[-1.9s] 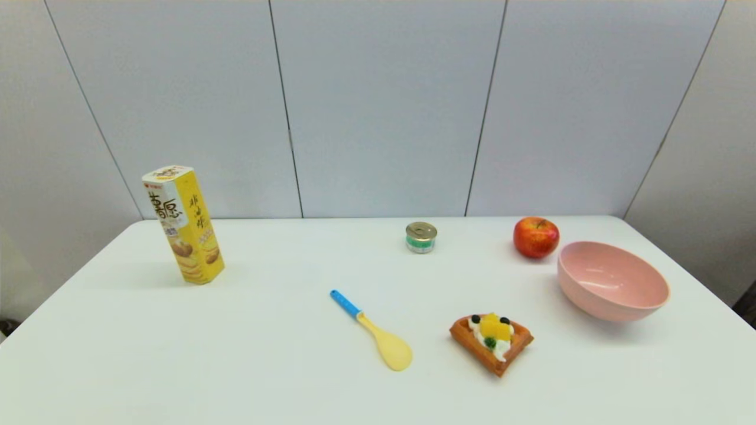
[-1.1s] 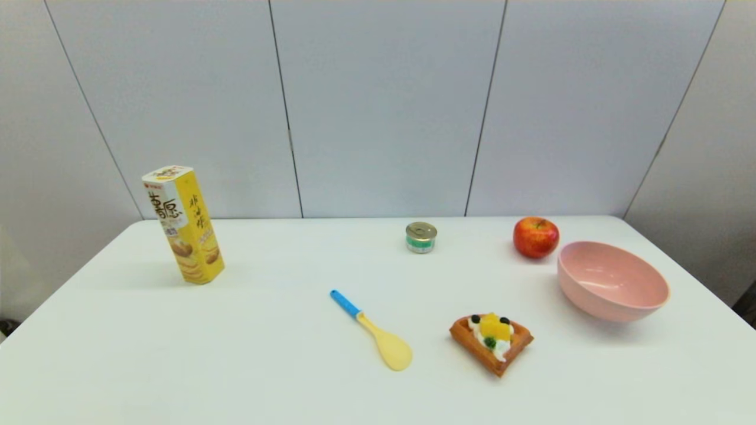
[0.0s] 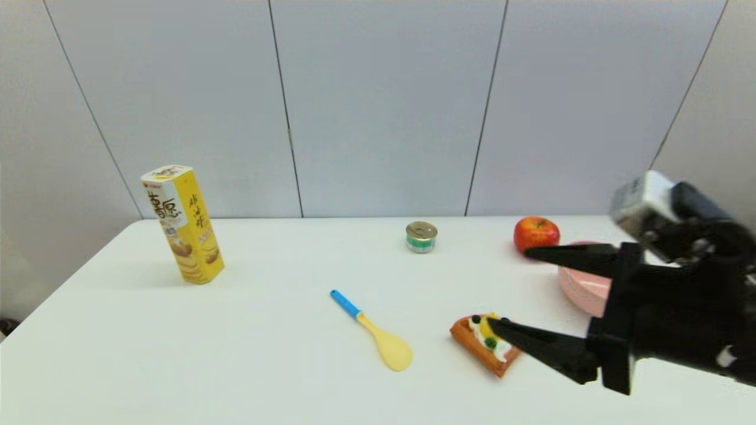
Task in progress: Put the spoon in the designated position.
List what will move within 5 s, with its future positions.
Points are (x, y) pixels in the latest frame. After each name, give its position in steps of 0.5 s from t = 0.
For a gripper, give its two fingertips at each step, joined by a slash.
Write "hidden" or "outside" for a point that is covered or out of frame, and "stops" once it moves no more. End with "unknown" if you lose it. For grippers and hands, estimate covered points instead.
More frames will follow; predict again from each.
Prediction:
robot's right gripper: (464, 342)/(501, 273) (376, 356)/(415, 292) (361, 318)/(409, 278) (333, 325)/(385, 287) (325, 336)/(376, 299) (331, 339)/(381, 306) (335, 336)/(384, 304) (339, 340)/(387, 308) (341, 345)/(390, 314) (339, 348)/(388, 318) (337, 353)/(386, 321)

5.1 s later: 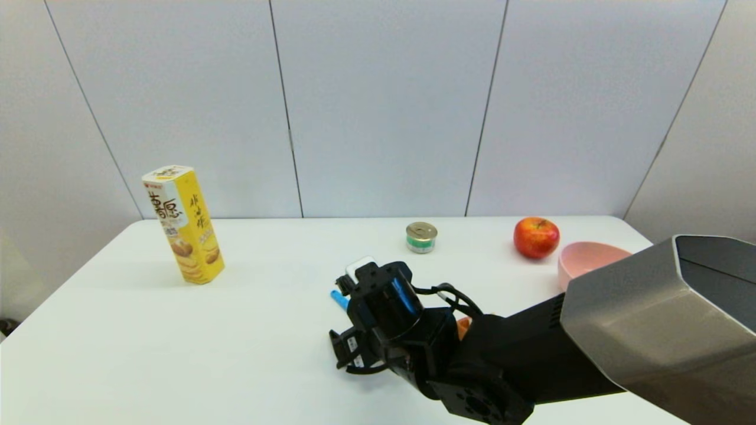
yellow spoon with blue handle: (373, 332) (373, 332) (373, 333) (372, 334) (373, 334) (391, 286) (513, 246) (595, 281) (677, 316) (670, 338) (665, 346)
robot's right gripper: (338, 355)/(387, 321) (340, 359)/(389, 325) (347, 349)/(378, 327) (360, 334)/(364, 332) (358, 322)/(363, 319) (380, 265)/(385, 262) (523, 226)/(529, 225) (657, 269)/(663, 267) (651, 311)/(655, 307) (647, 337)/(649, 331) (636, 344)/(636, 338)

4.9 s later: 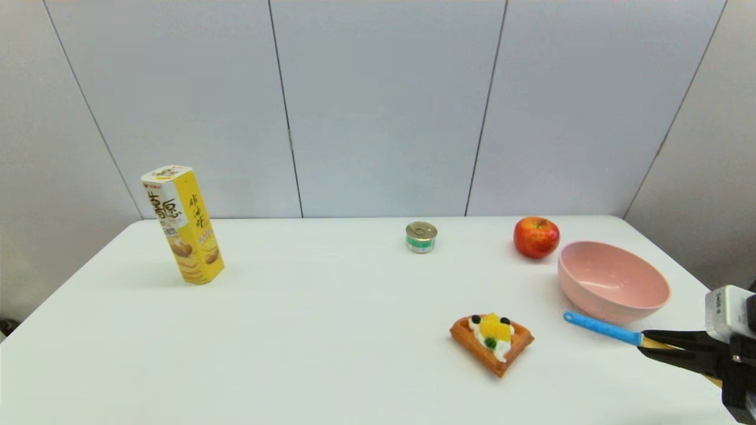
yellow spoon with blue handle: (665, 349) (666, 337) (665, 338) (663, 353) (648, 351) stops
robot's right gripper: (637, 349)/(637, 342) (647, 338)/(647, 332) (648, 349)/(647, 343) (652, 358)/(650, 345) (654, 346)/(650, 297) (668, 335)/(666, 276) (658, 293)/(687, 251) (745, 335)/outside outside outside outside

